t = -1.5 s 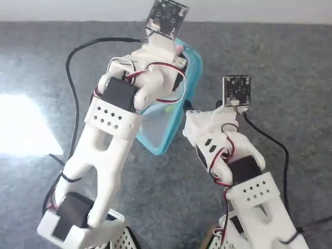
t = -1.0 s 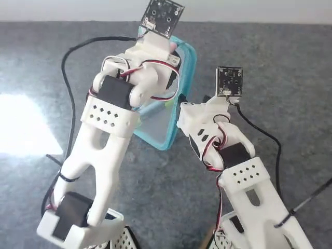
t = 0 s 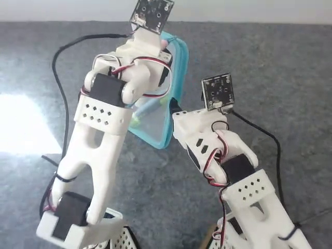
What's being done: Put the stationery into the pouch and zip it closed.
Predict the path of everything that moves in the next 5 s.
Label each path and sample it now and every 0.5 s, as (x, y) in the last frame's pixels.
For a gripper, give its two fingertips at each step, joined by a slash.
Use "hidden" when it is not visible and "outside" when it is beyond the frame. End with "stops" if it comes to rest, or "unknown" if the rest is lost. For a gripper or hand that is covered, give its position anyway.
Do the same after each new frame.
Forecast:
blue-trimmed mesh zipper pouch: (148, 87) (147, 85) (145, 83) (143, 82) (143, 94) (143, 99) (139, 99) (137, 106) (135, 112) (133, 115) (133, 115)
blue and green pen: (149, 108) (149, 108) (149, 107) (149, 107) (153, 110) (153, 117) (152, 117) (151, 124) hidden hidden hidden
pink pen: (147, 74) (145, 77) (143, 80) (141, 83) hidden hidden hidden hidden hidden hidden hidden
left gripper: (143, 59)/(148, 61) (141, 60)/(146, 62) (138, 61)/(143, 63) (134, 62)/(139, 65) (127, 84)/(131, 88) (128, 90)/(132, 94) (124, 91)/(128, 94) (125, 102)/(128, 106) (126, 112)/(130, 116) (127, 116)/(130, 120) (127, 116)/(130, 120)
right gripper: (173, 98)/(203, 94) (173, 93)/(195, 90) (174, 88)/(187, 86) (175, 84)/(188, 81) (172, 101)/(189, 95) (185, 110)/(206, 99) (182, 117)/(215, 95) (182, 122)/(218, 97) (178, 135)/(214, 108) (170, 151)/(205, 121) (159, 132)/(193, 105)

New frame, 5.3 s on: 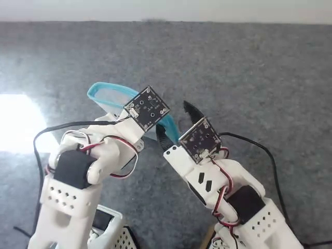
blue-trimmed mesh zipper pouch: (133, 115) (128, 110) (128, 114) (129, 117) (128, 119) (127, 118) (116, 111) (122, 113) (127, 111) (132, 109) (132, 108)
left gripper: (127, 116)/(130, 120) (125, 115)/(128, 119) (125, 117)/(129, 121) (125, 119)/(129, 123) (119, 116)/(123, 120) (103, 107)/(107, 110) (95, 91)/(100, 94) (101, 86)/(105, 89) (107, 82)/(111, 84) (114, 77)/(118, 80) (112, 77)/(116, 80)
right gripper: (158, 125)/(184, 101) (152, 118)/(185, 86) (148, 121)/(175, 95) (144, 125)/(165, 104) (141, 127)/(158, 111) (141, 128)/(157, 116) (133, 138)/(145, 128) (140, 133)/(145, 128) (133, 127)/(148, 111) (125, 121)/(150, 95) (127, 111)/(148, 94)

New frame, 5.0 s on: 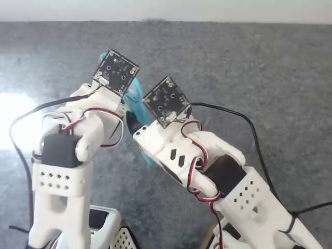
blue-trimmed mesh zipper pouch: (132, 108) (132, 109) (131, 109) (127, 107) (124, 104) (125, 104) (127, 104) (127, 104) (125, 104) (123, 104) (124, 100)
left gripper: (112, 77)/(116, 80) (112, 78)/(116, 81) (108, 77)/(112, 80) (101, 73)/(105, 75) (102, 72)/(107, 74) (104, 73)/(108, 76) (105, 74)/(109, 76) (104, 74)/(108, 76) (101, 72)/(105, 74) (95, 65)/(99, 68) (94, 58)/(98, 61)
right gripper: (127, 111)/(148, 94) (130, 101)/(139, 94) (129, 100)/(137, 94) (133, 105)/(139, 100) (127, 111)/(139, 100) (124, 114)/(138, 100) (123, 111)/(136, 97) (125, 101)/(135, 91) (124, 95)/(132, 90) (119, 95)/(127, 89) (120, 96)/(128, 91)

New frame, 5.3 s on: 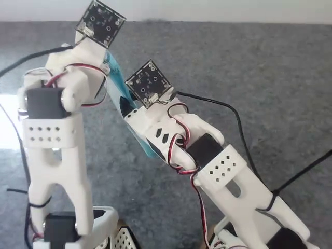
blue-trimmed mesh zipper pouch: (124, 99) (120, 100) (113, 99) (110, 99) (107, 99) (104, 99) (102, 98) (114, 98) (128, 101) (132, 103) (132, 103)
left gripper: (93, 54)/(98, 57) (79, 53)/(84, 55) (60, 52)/(65, 54) (53, 53)/(58, 55) (47, 54)/(51, 55) (40, 55)/(45, 56) (32, 51)/(36, 52) (59, 55)/(63, 57) (86, 61)/(90, 64) (93, 63)/(97, 67) (93, 63)/(96, 66)
right gripper: (121, 96)/(129, 92) (118, 100)/(125, 95) (115, 103)/(122, 98) (114, 103)/(121, 98) (113, 104)/(120, 99) (112, 105)/(119, 100) (119, 115)/(125, 110) (125, 114)/(132, 108) (127, 109)/(140, 99) (120, 99)/(138, 87) (116, 90)/(132, 79)

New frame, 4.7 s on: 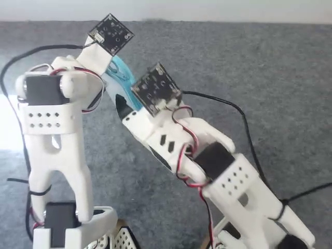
blue-trimmed mesh zipper pouch: (132, 103) (132, 104) (134, 103) (132, 102) (128, 101) (126, 100) (125, 100) (126, 101) (126, 103) (127, 104) (123, 103)
left gripper: (93, 63)/(96, 66) (93, 63)/(96, 66) (94, 63)/(97, 66) (82, 58)/(87, 61) (68, 57)/(73, 63) (60, 68)/(65, 78) (53, 78)/(58, 93) (66, 76)/(70, 89) (80, 74)/(83, 84) (93, 72)/(95, 80) (87, 68)/(89, 75)
right gripper: (117, 94)/(135, 82) (116, 87)/(131, 77) (120, 79)/(130, 73) (123, 78)/(132, 73) (122, 80)/(130, 74) (121, 80)/(130, 74) (120, 79)/(129, 73) (120, 85)/(130, 79) (121, 92)/(131, 84) (121, 98)/(132, 89) (125, 105)/(135, 97)

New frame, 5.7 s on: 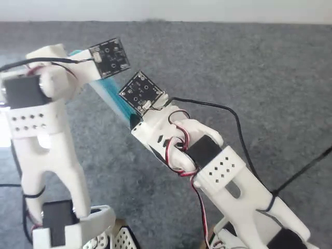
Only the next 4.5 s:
blue-trimmed mesh zipper pouch: (118, 102) (124, 102) (126, 102) (125, 103) (125, 104) (125, 104) (121, 102) (118, 101) stops
left gripper: (78, 63)/(80, 67) (96, 63)/(97, 68) (98, 64)/(100, 68) (98, 64)/(100, 68) (98, 64)/(100, 68) (99, 64)/(100, 69) (91, 62)/(93, 66) (86, 60)/(89, 64) stops
right gripper: (132, 114)/(139, 108) (127, 111)/(149, 94) (114, 100)/(141, 78) (113, 94)/(139, 77) (113, 99)/(137, 82) (117, 99)/(132, 89) (122, 104)/(129, 100) (118, 108)/(133, 98) (109, 103)/(146, 77) (103, 114)/(148, 78)

